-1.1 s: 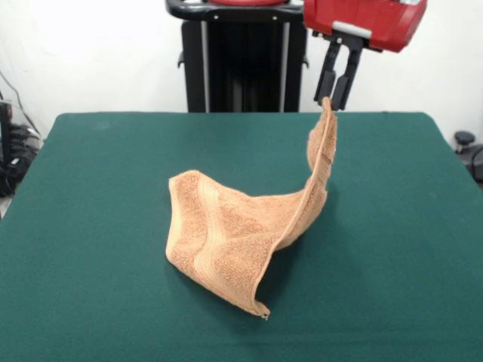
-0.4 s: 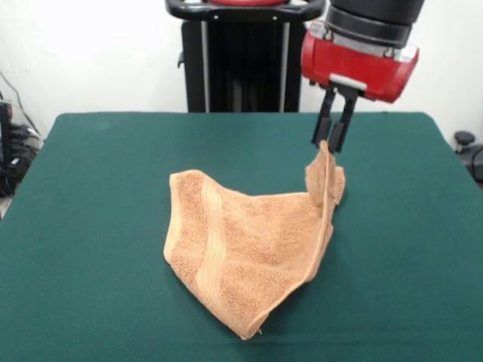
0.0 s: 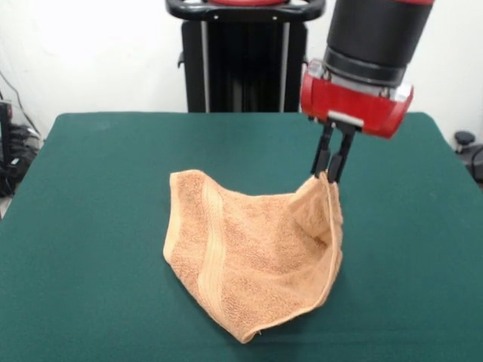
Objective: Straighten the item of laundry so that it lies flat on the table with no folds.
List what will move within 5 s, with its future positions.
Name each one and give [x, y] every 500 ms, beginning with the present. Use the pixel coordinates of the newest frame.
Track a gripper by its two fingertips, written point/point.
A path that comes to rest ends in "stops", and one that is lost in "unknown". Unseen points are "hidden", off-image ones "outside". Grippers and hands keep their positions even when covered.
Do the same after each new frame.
orange towel: [254, 250] [258, 252] [260, 252] [262, 253] [268, 254] [272, 256] [272, 256] [270, 253] [265, 246] [268, 247] [282, 251]
gripper: [327, 181]/[327, 181] [341, 204]/[341, 204] [347, 207]/[347, 207] [357, 217]/[357, 217] [391, 240]/[391, 240] [402, 261]/[402, 261] [398, 270]/[398, 270] [403, 253]/[403, 253] [389, 184]/[389, 184] [388, 161]/[388, 161] [431, 171]/[431, 171]

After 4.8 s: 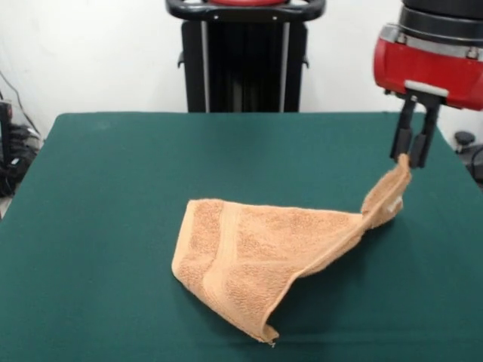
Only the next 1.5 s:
orange towel: [275, 251] [290, 252] [295, 260] [292, 264]
gripper: [408, 165]/[408, 165] [440, 178]/[440, 178] [428, 206]/[428, 206] [415, 220]/[415, 220]

